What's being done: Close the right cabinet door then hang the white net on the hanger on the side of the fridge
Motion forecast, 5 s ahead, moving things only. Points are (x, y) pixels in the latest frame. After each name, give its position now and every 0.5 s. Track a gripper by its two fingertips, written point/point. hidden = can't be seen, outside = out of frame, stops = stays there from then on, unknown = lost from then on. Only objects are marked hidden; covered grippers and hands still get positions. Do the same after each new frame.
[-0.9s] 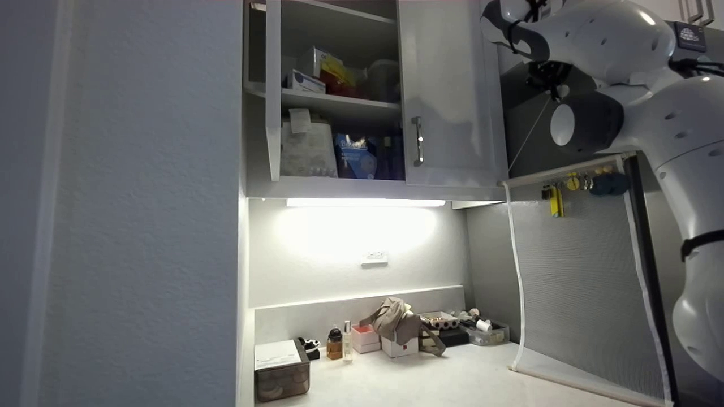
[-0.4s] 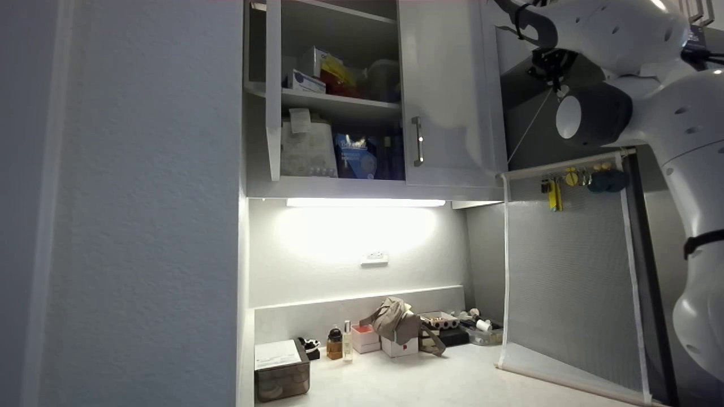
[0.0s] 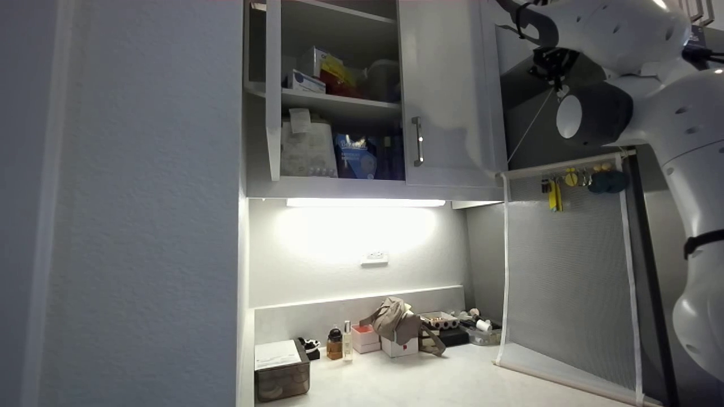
white mesh net with wooden rods: (568, 271) (573, 273) (574, 274) (575, 274) (576, 276) (582, 277) (587, 277) stops
gripper: (558, 90)/(558, 90) (556, 94)/(555, 94) (555, 94)/(555, 95) (552, 95)/(551, 95) (552, 93)/(551, 93) (563, 82)/(562, 82) (571, 83)/(571, 84) (577, 82)/(576, 83) stops

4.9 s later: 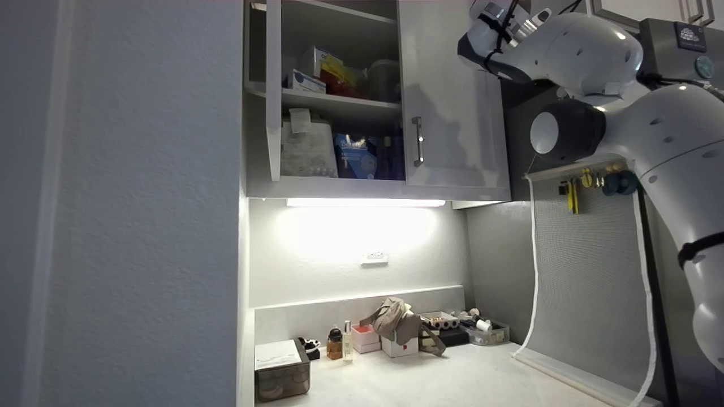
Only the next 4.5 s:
white mesh net with wooden rods: (588, 278) (584, 280) (579, 283) stops
gripper: (577, 86)/(576, 86) (579, 87)/(579, 88) (582, 87)/(577, 92) (587, 80)/(565, 100) (578, 80)/(549, 105) (554, 84)/(524, 107) (550, 89)/(523, 110) (555, 96)/(531, 115) (546, 110)/(525, 121) (526, 114)/(511, 116)

